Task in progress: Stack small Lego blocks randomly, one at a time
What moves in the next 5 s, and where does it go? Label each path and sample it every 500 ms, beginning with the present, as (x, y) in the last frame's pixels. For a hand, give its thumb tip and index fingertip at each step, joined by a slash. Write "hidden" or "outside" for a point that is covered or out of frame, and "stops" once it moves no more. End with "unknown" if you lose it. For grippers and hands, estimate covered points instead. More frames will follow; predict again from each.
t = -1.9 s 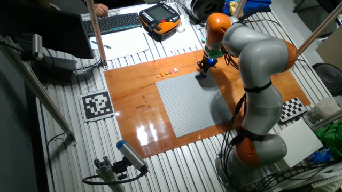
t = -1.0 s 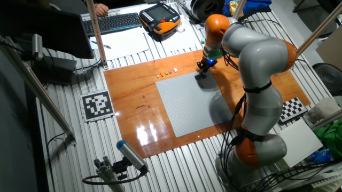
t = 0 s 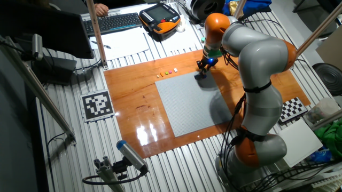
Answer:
human hand: (107, 11)/(105, 14) (107, 11)/(105, 14) (107, 11)/(105, 14) (107, 11)/(105, 14) (107, 11)/(105, 14) (107, 11)/(105, 14) (116, 9)/(115, 14) (122, 11)/(122, 17) (126, 11)/(127, 18) (126, 7)/(127, 14) (125, 6)/(125, 12)

